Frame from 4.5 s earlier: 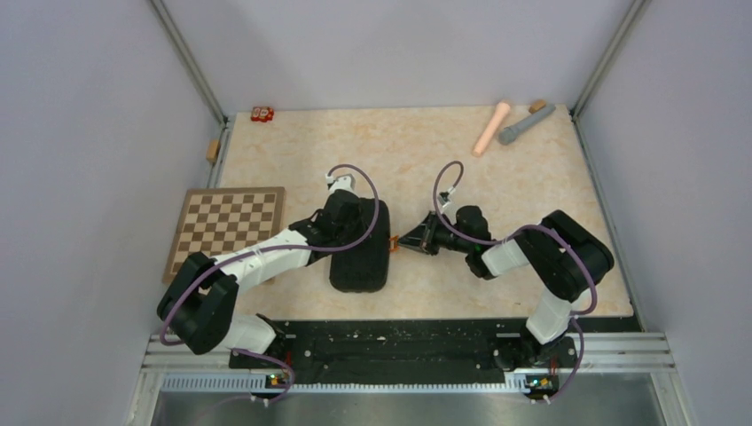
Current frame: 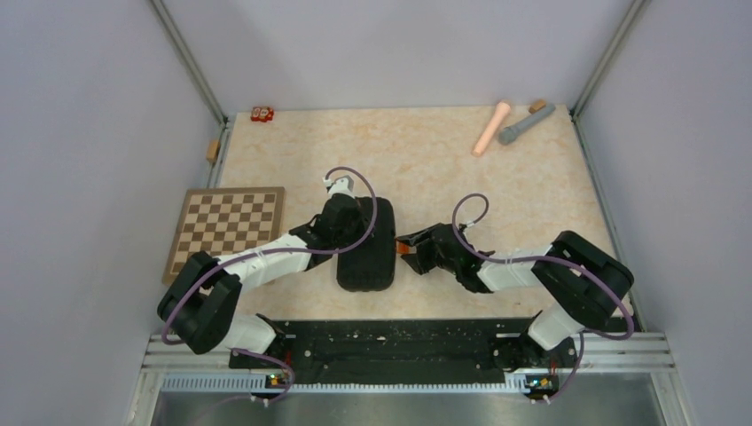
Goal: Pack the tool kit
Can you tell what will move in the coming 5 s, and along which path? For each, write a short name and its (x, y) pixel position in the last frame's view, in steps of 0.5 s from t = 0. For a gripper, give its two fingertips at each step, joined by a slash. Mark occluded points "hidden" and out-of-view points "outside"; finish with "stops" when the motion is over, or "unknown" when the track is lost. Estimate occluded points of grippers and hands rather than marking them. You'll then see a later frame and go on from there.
right gripper: (396, 239)/(401, 255) (396, 235)/(399, 254) (391, 227)/(396, 245) (394, 226)/(399, 243) (396, 225)/(402, 242) (398, 224)/(405, 240) (395, 223)/(402, 241) stops

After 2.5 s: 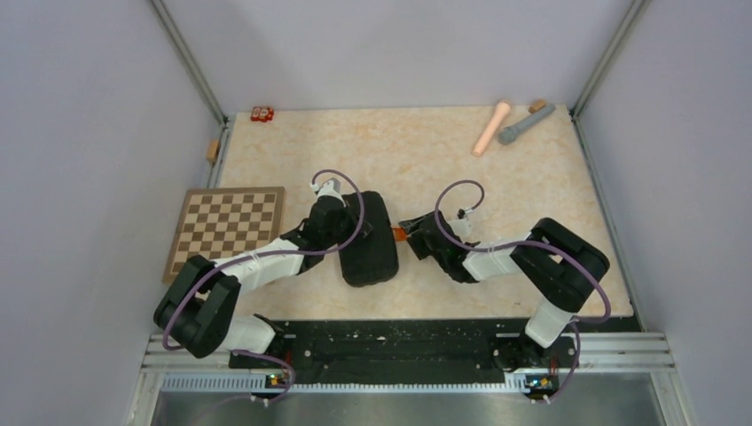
black zippered tool case with orange tab: (367, 239) (367, 239) (367, 239) (367, 239) (367, 239) (367, 239) (367, 239) (367, 239) (365, 240) (355, 240) (343, 238)
left gripper: (362, 220)/(368, 232) (362, 220)/(368, 232) (362, 220)/(368, 232) (362, 220)/(368, 232) (362, 220)/(368, 232) (362, 220)/(368, 232) (362, 220)/(368, 232) (362, 220)/(368, 232) (361, 220)/(366, 233) (354, 220)/(357, 233) (341, 219)/(342, 233)
right gripper: (398, 224)/(405, 240) (395, 223)/(402, 241) (391, 223)/(398, 242) (391, 223)/(397, 241) (392, 225)/(398, 239) (392, 225)/(398, 237) (389, 222)/(396, 236) (388, 221)/(395, 235) (387, 223)/(393, 235) (380, 228)/(387, 240) (368, 232)/(373, 242)

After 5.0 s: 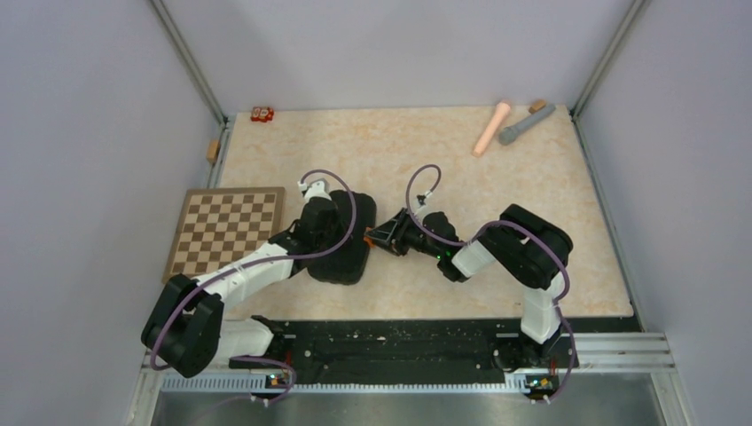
left gripper: (341, 219)/(342, 233) (338, 219)/(340, 233) (337, 221)/(338, 235) (339, 221)/(340, 235) (344, 221)/(343, 235) (359, 221)/(354, 235) (373, 222)/(366, 236) (383, 225)/(375, 239) (390, 226)/(380, 240) stops
right gripper: (368, 232)/(372, 242) (364, 236)/(369, 242) (364, 240)/(367, 246) (367, 243)/(369, 249) (368, 245)/(370, 251) (368, 245)/(370, 251) (368, 245)/(370, 251) (370, 245)/(372, 251) (374, 246)/(375, 253) (377, 248)/(378, 255) (379, 254)/(380, 260)

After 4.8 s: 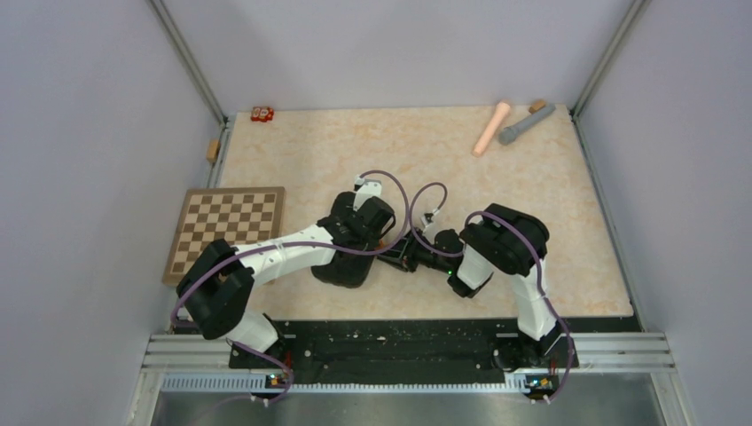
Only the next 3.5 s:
left gripper: (392, 225)/(382, 239) (392, 224)/(382, 239) (392, 224)/(382, 239) (392, 223)/(382, 239) (391, 222)/(381, 239) (386, 221)/(379, 238) (316, 207)/(326, 216) (249, 211)/(267, 229)
right gripper: (378, 252)/(380, 258) (381, 259)/(382, 264) (386, 250)/(386, 255) (387, 248)/(387, 253) (388, 248)/(388, 253) (395, 236)/(397, 242) (443, 199)/(446, 216) (513, 188)/(505, 218)

